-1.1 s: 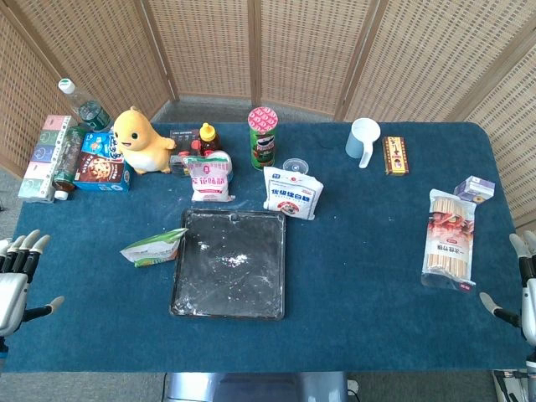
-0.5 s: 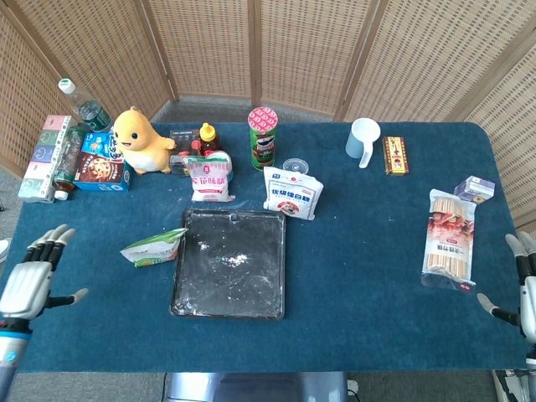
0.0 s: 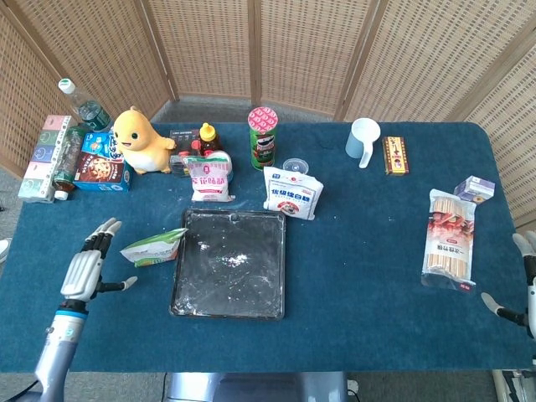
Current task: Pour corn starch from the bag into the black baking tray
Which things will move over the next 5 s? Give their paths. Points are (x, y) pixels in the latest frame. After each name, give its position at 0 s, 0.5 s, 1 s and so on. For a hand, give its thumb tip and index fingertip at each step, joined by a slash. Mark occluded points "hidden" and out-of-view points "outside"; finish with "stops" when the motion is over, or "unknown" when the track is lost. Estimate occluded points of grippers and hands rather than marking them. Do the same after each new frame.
green and white corn starch bag: (156, 249) (156, 249) (157, 241) (161, 232) (165, 234) (172, 241) (183, 247) (184, 248) (185, 250) (181, 247) (160, 235)
left robot hand: (136, 279)/(121, 222) (149, 272)/(133, 218) (154, 254)/(145, 223) (157, 246)/(150, 233) (155, 244)/(151, 231) (151, 241)/(157, 230) (150, 231)/(168, 235) (147, 219)/(172, 239) (152, 223)/(178, 243) (149, 227)/(172, 240) (137, 242)/(145, 226)

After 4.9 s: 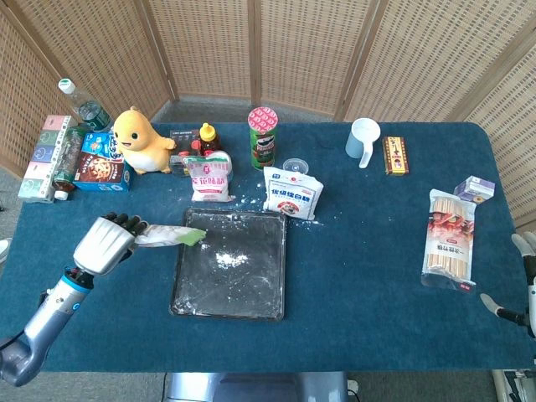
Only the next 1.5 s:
green and white corn starch bag: (162, 236) (151, 231) (162, 254) (162, 259)
left robot hand: (137, 243)/(147, 226) (137, 240)/(134, 226) (147, 271)/(145, 213) (128, 272)/(120, 217)

